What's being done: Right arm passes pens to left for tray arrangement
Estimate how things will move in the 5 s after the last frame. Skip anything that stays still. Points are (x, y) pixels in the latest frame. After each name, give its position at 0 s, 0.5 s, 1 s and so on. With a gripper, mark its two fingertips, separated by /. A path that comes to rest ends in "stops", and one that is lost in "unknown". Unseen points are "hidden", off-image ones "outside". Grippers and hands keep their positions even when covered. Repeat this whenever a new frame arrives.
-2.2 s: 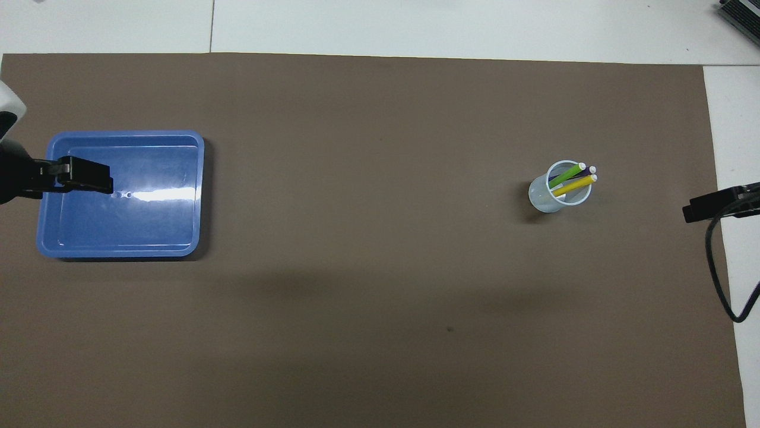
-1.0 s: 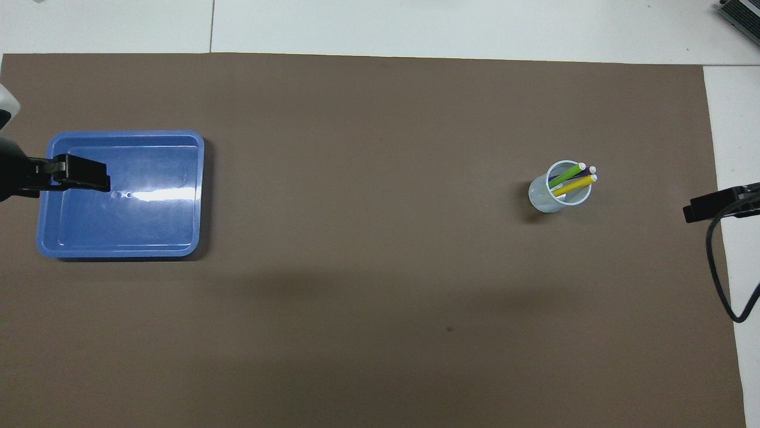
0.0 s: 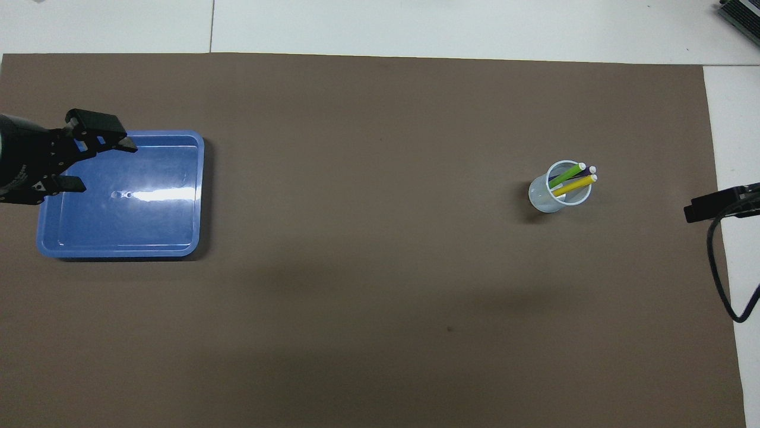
robot's left gripper: (127, 133)/(86, 179) (128, 121)/(102, 179) (142, 114)/(132, 179) (168, 120)/(166, 185) (203, 141)/(206, 199) (247, 135)/(256, 188) (260, 134)/(271, 185) (266, 136)/(275, 187) stops
robot's right gripper: (757, 206)/(692, 214) outside/(696, 214) outside/(697, 215) (721, 213)/(667, 230) (662, 189)/(617, 208) (621, 172)/(588, 201) (601, 149)/(572, 182) (585, 150)/(560, 178) (579, 164)/(565, 179) stops

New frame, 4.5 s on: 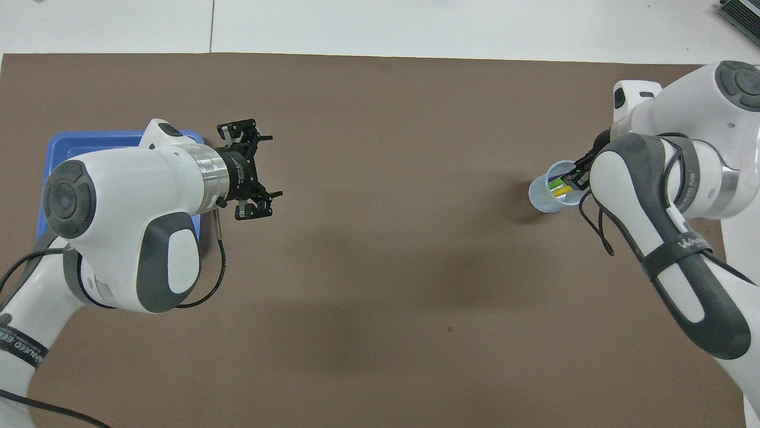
robot's right gripper: (576, 167)/(566, 178) (575, 169)/(568, 177) (587, 165)/(575, 175) (607, 160)/(592, 165) (601, 158)/(583, 159) (598, 162)/(578, 162) (598, 164)/(578, 164) (593, 166)/(574, 165) (588, 166)/(576, 166) (586, 168)/(569, 167) (586, 173)/(569, 172)

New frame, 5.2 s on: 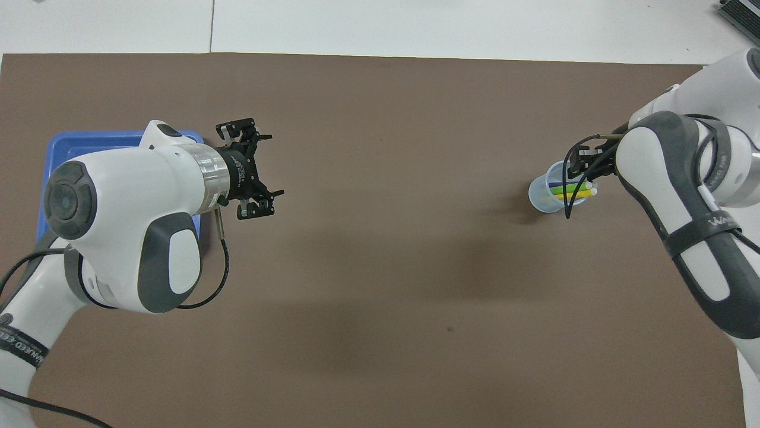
robot's right gripper: (588, 175)/(570, 174) (598, 178)/(577, 176) (613, 178)/(589, 175) (605, 177)/(581, 174) (598, 181)/(579, 178) (596, 180)/(582, 178) (600, 177)/(581, 174) (600, 172)/(582, 170) (596, 174)/(582, 172) stops

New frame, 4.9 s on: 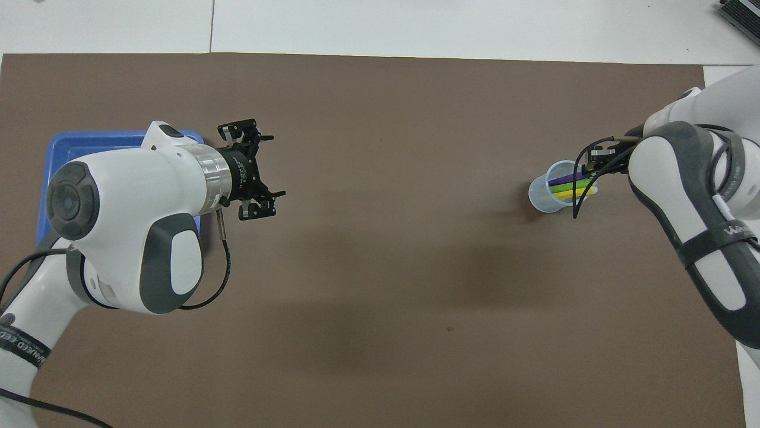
purple pen: (566, 180) (569, 178) (576, 181) (571, 183) (488, 179) (463, 177) (445, 175) stops
robot's left gripper: (268, 137)/(279, 188) (296, 149)/(303, 200) (310, 147)/(322, 198) (331, 133)/(349, 185) (378, 120)/(398, 176) (436, 162)/(452, 218) (425, 152)/(445, 205) (425, 152)/(446, 202) (440, 160)/(455, 201) (443, 167)/(452, 192) (437, 167)/(443, 186)
robot's right gripper: (593, 171)/(584, 170) (596, 171)/(587, 170) (616, 174)/(607, 174) (600, 174)/(591, 173) (519, 171)/(510, 168) (472, 172)/(463, 167) stops

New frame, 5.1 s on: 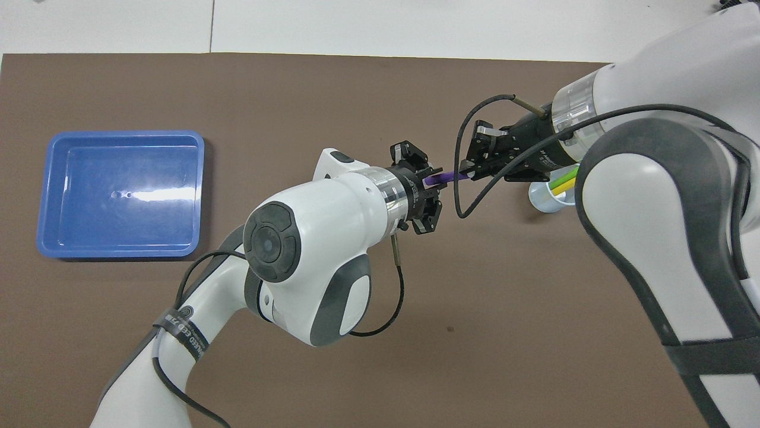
purple pen: (445, 178) (445, 179) (445, 180) (443, 179) (440, 182) (364, 178) (283, 173) (183, 178) (115, 186) (97, 188) (90, 189)
robot's left gripper: (437, 168)/(442, 181) (441, 171)/(444, 183) (440, 171)/(442, 181) (437, 169)/(438, 179) (433, 173)/(433, 183) (362, 165)/(360, 174) (271, 162)/(265, 170) (177, 169)/(170, 175) (111, 183)/(103, 184) (92, 179)/(84, 179) (75, 180)/(67, 180)
robot's right gripper: (473, 173)/(464, 168) (473, 173)/(464, 168) (473, 173)/(464, 168) (473, 175)/(462, 169) (519, 171)/(474, 149) (596, 159)/(550, 158) (597, 161)/(559, 176) (618, 158)/(588, 180) (606, 148)/(577, 171) (591, 151)/(570, 167) (587, 154)/(571, 166)

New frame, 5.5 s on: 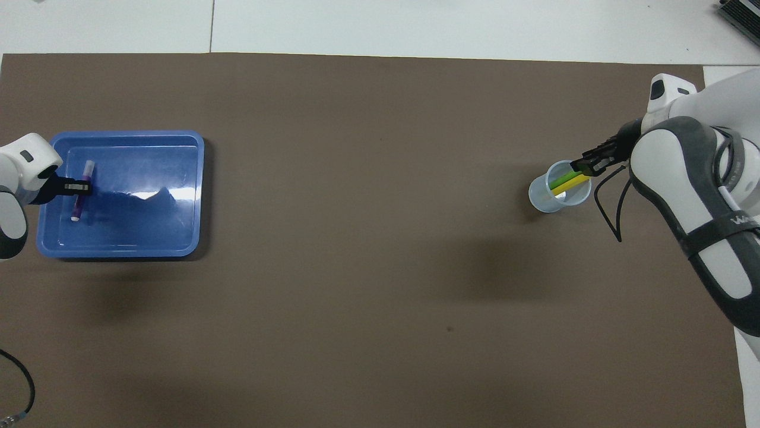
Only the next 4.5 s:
green pen: (565, 178) (565, 178) (565, 178) (565, 178) (566, 181) (577, 187) (590, 189) (538, 181) (478, 171) (455, 170)
robot's left gripper: (85, 187)/(78, 186) (92, 190)/(70, 189) (80, 181)/(35, 182) (100, 171)/(60, 188) (144, 159)/(115, 192) (210, 156)/(187, 196) (259, 155)/(244, 200) (308, 146)/(310, 194) (356, 151)/(372, 200) (397, 164)/(418, 213)
robot's right gripper: (585, 157)/(574, 166) (584, 161)/(574, 168) (583, 163)/(575, 169) (583, 164)/(577, 169) (583, 168)/(577, 173) (600, 171)/(594, 176) (620, 173)/(612, 177) (571, 169)/(564, 170) (503, 158)/(494, 157) (477, 160)/(468, 157)

